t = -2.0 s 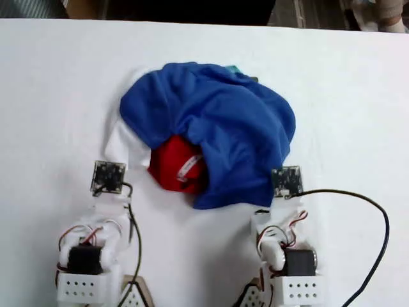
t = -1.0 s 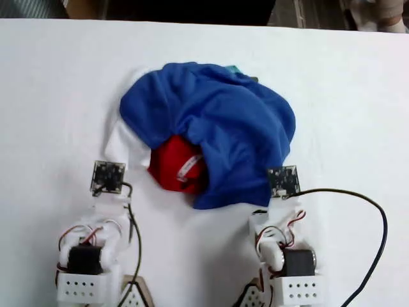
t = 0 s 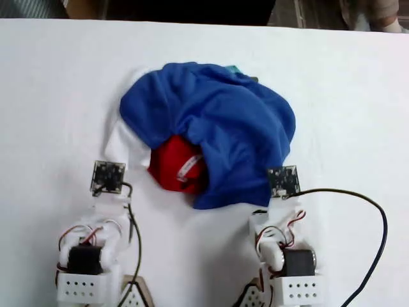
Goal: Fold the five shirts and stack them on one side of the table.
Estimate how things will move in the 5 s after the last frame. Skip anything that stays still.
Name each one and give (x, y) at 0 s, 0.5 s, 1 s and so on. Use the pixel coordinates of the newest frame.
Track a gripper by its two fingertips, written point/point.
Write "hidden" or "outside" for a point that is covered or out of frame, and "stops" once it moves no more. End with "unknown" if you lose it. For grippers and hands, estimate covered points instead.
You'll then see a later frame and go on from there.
royal blue shirt: (215, 128) (215, 128) (215, 128) (215, 128) (215, 128) (215, 128) (215, 128) (219, 133) (174, 132) (46, 146) (51, 145)
red shirt: (180, 155) (180, 155) (180, 155) (180, 155) (180, 155) (180, 155) (180, 155) (181, 161) (134, 134) (120, 127) (120, 127)
white shirt: (137, 125) (137, 125) (137, 125) (137, 125) (137, 125) (137, 125) (137, 125) (137, 125) hidden (72, 106) (72, 106)
left gripper: (113, 207)/(118, 207) (114, 206)/(118, 206) (103, 191)/(107, 191) (47, 142)/(52, 141) (21, 125)/(26, 125) (58, 103)/(67, 104) (141, 111)/(161, 118) (176, 131)/(185, 134) (82, 115)/(88, 116) outside (3, 133)/(27, 116)
right gripper: (268, 212)/(275, 211) (267, 211)/(275, 210) (269, 198)/(279, 198) (295, 161)/(312, 162) (333, 151)/(361, 149) (328, 128)/(359, 129) (302, 156)/(326, 156) (302, 162)/(324, 161) (302, 162)/(324, 161) (302, 161)/(324, 159) (299, 167)/(319, 164)

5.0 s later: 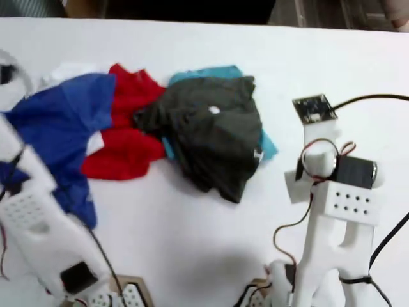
royal blue shirt: (51, 145) (45, 146) (42, 150) hidden hidden hidden (2, 121) stops
red shirt: (120, 127) (120, 127) (114, 128) (54, 153) (18, 177) stops
white shirt: (72, 106) (72, 106) (72, 106) (38, 117) (35, 129) stops
dark gray shirt: (208, 130) (208, 130) (208, 130) (208, 130) (208, 130) (208, 130) (208, 130) (207, 131) (262, 122) (336, 155) (333, 162)
left gripper: (3, 133)/(27, 116) (105, 120)/(135, 123) (97, 134)/(107, 136) outside outside (36, 114)/(72, 105) (65, 132)/(99, 129) (96, 125)/(129, 130) (128, 116)/(158, 129) (161, 131)/(184, 148) (190, 115)/(212, 130)
right gripper: (299, 167)/(319, 164) (299, 167)/(319, 164) (299, 165)/(319, 163) (299, 164)/(320, 162) (295, 154)/(316, 151) (235, 151)/(254, 142) (206, 135)/(220, 127) (210, 125)/(214, 122) (314, 107)/(320, 107) (393, 133)/(398, 135) (385, 139)/(389, 141)

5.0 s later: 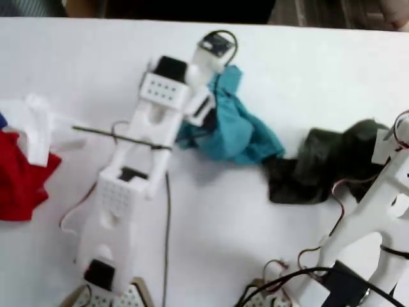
dark gray shirt: (333, 162) (333, 162) (330, 163) (319, 164) (311, 164) (305, 162) (276, 159) (231, 156) (187, 153) (191, 148) (193, 148)
teal shirt: (224, 122) (222, 125) (107, 108) (49, 127) (27, 132) (29, 130) stops
left gripper: (190, 115)/(212, 130) (195, 139)/(204, 146) (42, 93)/(47, 91) outside outside outside outside outside (86, 169)/(105, 173) (37, 208)/(49, 209) (28, 217)/(40, 217)
right gripper: (385, 139)/(389, 141) (383, 139)/(387, 141) (376, 136)/(381, 138) (343, 131)/(348, 132) (324, 127)/(329, 128) (312, 125)/(317, 125) (283, 126)/(290, 124) (244, 128)/(253, 124) (205, 131)/(217, 124) (155, 174)/(161, 168) (184, 143)/(190, 140)

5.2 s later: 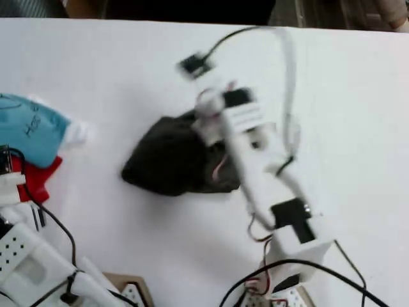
left gripper: (29, 217)/(41, 217) (38, 210)/(52, 210) (45, 205)/(61, 205) (46, 205)/(62, 205) (53, 207)/(71, 207) (74, 197)/(92, 200) (95, 187)/(113, 193) (125, 174)/(143, 187) (132, 173)/(148, 186) (135, 173)/(148, 183) (128, 170)/(136, 175)
right gripper: (204, 124)/(210, 122) (200, 128)/(208, 123) (190, 137)/(199, 131) (160, 158)/(165, 155) (155, 140)/(161, 136) (184, 130)/(194, 124) (213, 119)/(228, 112) (228, 125)/(243, 117) (246, 125)/(260, 120) (261, 120)/(272, 117) (264, 117)/(272, 115)

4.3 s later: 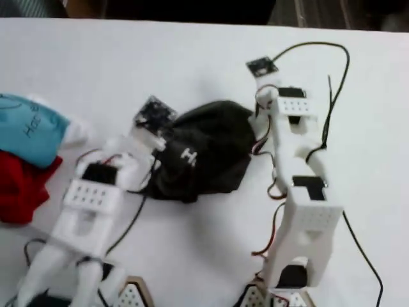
dark gray shirt: (194, 153) (191, 154) (189, 155) (200, 153) (228, 153) (236, 160) (238, 161) (226, 170) (214, 179) (207, 185) (207, 185)
left gripper: (138, 175)/(153, 186) (131, 171)/(141, 178) (123, 168)/(128, 170) (109, 140)/(119, 143) (115, 127)/(135, 135) (158, 143)/(175, 154) (183, 153)/(195, 164) (157, 174)/(170, 186) (131, 195)/(145, 208) (113, 198)/(129, 213) (132, 189)/(144, 203)
right gripper: (259, 122)/(272, 118) (263, 118)/(272, 116) (267, 114)/(272, 113) (290, 89)/(295, 87) (308, 80)/(314, 79) (313, 107)/(319, 106) (333, 115)/(339, 115) (324, 139)/(330, 139) (316, 163)/(321, 163) (311, 178)/(316, 177) (311, 178)/(316, 177)

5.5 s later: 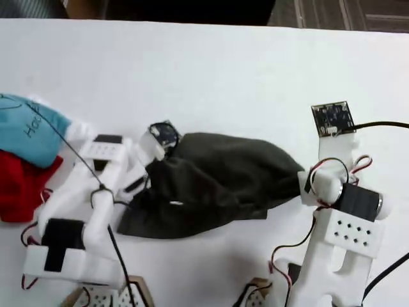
dark gray shirt: (207, 185) (206, 184) (206, 184) (206, 183) (207, 183) (207, 183) (207, 178) (218, 152) (232, 117) (238, 125) (214, 161)
left gripper: (138, 187)/(147, 200) (141, 190)/(146, 195) (141, 190)/(146, 195) (138, 182)/(143, 187) (138, 182)/(146, 191) (145, 183)/(151, 191) (141, 160)/(145, 164) (129, 115)/(134, 119) (110, 80)/(115, 83) (71, 71)/(76, 74) (32, 95)/(39, 95)
right gripper: (311, 178)/(316, 177) (311, 178)/(316, 177) (311, 178)/(316, 177) (311, 178)/(316, 177) (311, 178)/(316, 177) (311, 178)/(316, 177) (314, 162)/(320, 161) (334, 96)/(339, 95) (364, 35)/(370, 35) (392, 39)/(399, 39) (401, 115)/(407, 115)

